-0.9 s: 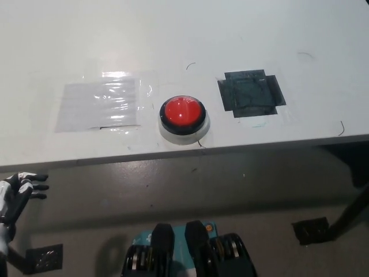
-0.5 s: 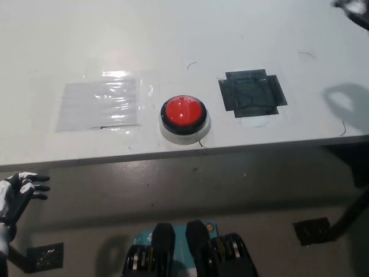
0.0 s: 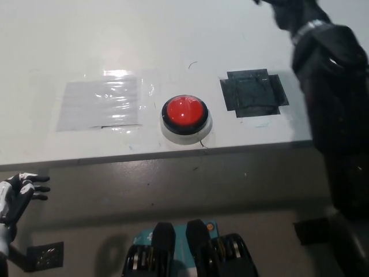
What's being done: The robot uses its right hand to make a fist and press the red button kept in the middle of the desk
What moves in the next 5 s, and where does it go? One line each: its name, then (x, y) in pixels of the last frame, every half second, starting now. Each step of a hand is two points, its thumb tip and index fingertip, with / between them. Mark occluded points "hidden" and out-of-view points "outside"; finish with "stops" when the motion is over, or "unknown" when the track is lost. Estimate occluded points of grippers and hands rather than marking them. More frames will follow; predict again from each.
left hand: (50, 189)/(50, 178) (50, 189)/(50, 177) (51, 188)/(51, 176) (51, 181)/(51, 168) (52, 172)/(52, 160) (51, 168)/(50, 156) (51, 169)/(52, 157) (51, 175)/(52, 163) (51, 181)/(51, 169) stops
right hand: outside (122, 29)/(137, 25) (137, 59)/(150, 55) (160, 77)/(171, 74) (165, 92)/(176, 90) (175, 104)/(185, 101) (178, 108)/(189, 105) (182, 70)/(192, 64) (212, 14)/(223, 11) (295, 8)/(321, 0) (342, 54)/(356, 44)

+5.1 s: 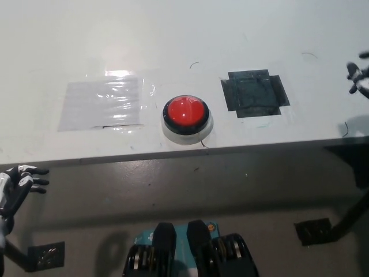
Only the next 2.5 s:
right hand: (350, 65)/(360, 55) (363, 103)/(367, 95) outside outside outside outside

